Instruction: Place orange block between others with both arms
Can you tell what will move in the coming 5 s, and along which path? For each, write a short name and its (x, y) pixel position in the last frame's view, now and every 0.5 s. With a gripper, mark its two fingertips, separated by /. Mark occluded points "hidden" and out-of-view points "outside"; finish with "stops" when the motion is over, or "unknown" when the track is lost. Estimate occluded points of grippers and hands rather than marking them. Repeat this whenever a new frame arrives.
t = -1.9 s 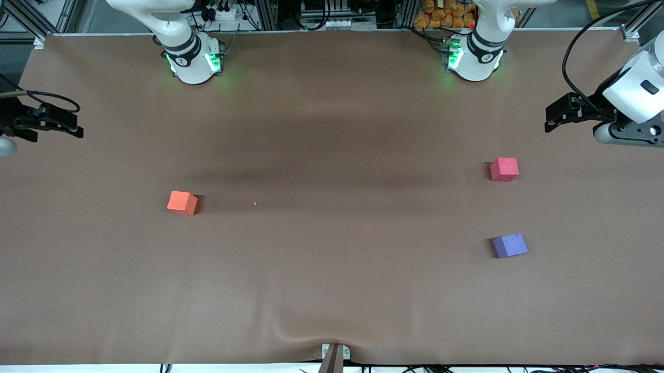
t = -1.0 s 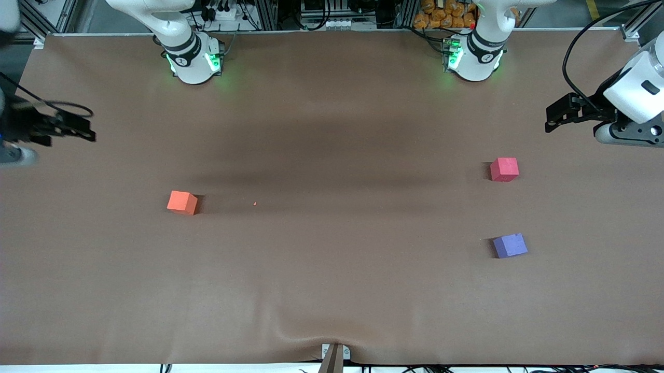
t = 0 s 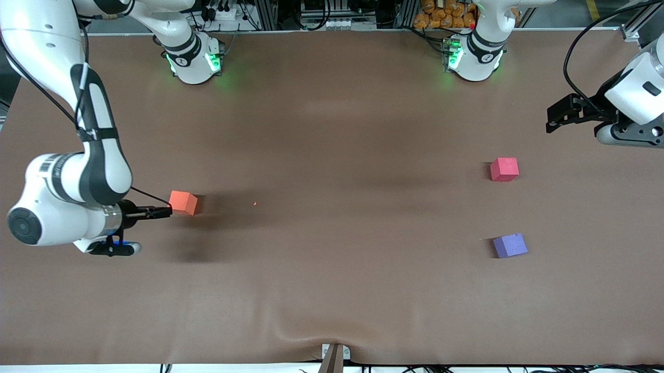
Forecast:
orange block: (183, 203) (183, 203) (183, 203) (184, 203) (210, 198) (255, 190) (289, 184) (299, 186) (308, 188) stops
robot's left gripper: (549, 130)/(593, 133) (549, 130)/(593, 133) (549, 130)/(593, 133) (549, 130)/(594, 133) (547, 132)/(591, 136) (529, 145)/(570, 146) (485, 170)/(524, 169) (464, 187)/(500, 188) (442, 183)/(480, 185) (391, 192)/(426, 196) (339, 205)/(370, 209)
robot's right gripper: (143, 210)/(170, 210) (155, 209)/(181, 211) (164, 204)/(189, 206) (174, 201)/(195, 203) (181, 206)/(196, 206) (234, 201)/(250, 201) (291, 177)/(309, 177) (298, 175)/(318, 175) (290, 178)/(317, 179) (248, 180)/(278, 179) (158, 148)/(194, 146)

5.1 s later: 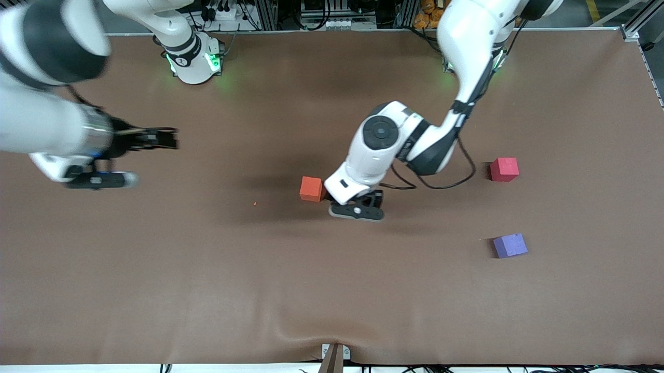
orange block: (311, 189) (311, 189) (311, 189) (311, 190) (325, 199) (339, 207) hidden (475, 208) (508, 206) (511, 208) (506, 210)
robot's left gripper: (331, 204)/(362, 208) (297, 188)/(325, 194) (293, 188)/(320, 194) (296, 194)/(319, 195) (307, 202)/(324, 202) (363, 232)/(380, 226) (430, 235)/(446, 228) (473, 217)/(489, 210) (504, 216)/(520, 211) (507, 217)/(522, 213) (500, 220)/(515, 217)
robot's right gripper: (139, 146)/(174, 144) (58, 144)/(97, 140) (46, 158)/(88, 155) (38, 161)/(80, 158) (35, 160)/(77, 158) (40, 154)/(81, 151) (40, 152)/(81, 149) stops

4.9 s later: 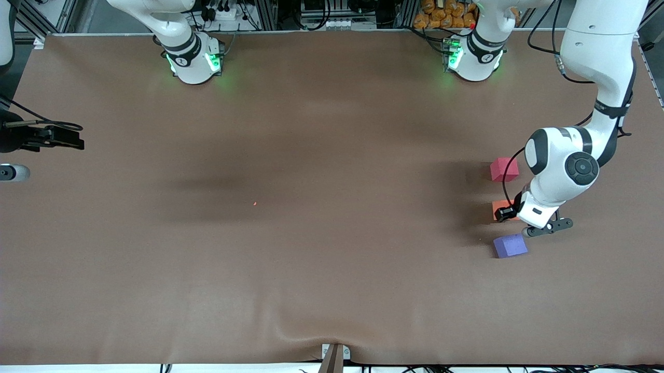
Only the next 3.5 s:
robot's left gripper: (501, 220)/(515, 216) (504, 220)/(519, 217) (503, 220)/(517, 217) (500, 220)/(515, 217) (496, 222)/(523, 217) (512, 212)/(542, 207) (532, 185)/(568, 182) (564, 144)/(607, 142)
robot's right gripper: (41, 147)/(82, 145) (42, 148)/(83, 146) (40, 156)/(81, 154) (39, 158)/(79, 156) (40, 164)/(80, 162) (41, 164)/(81, 162) stops

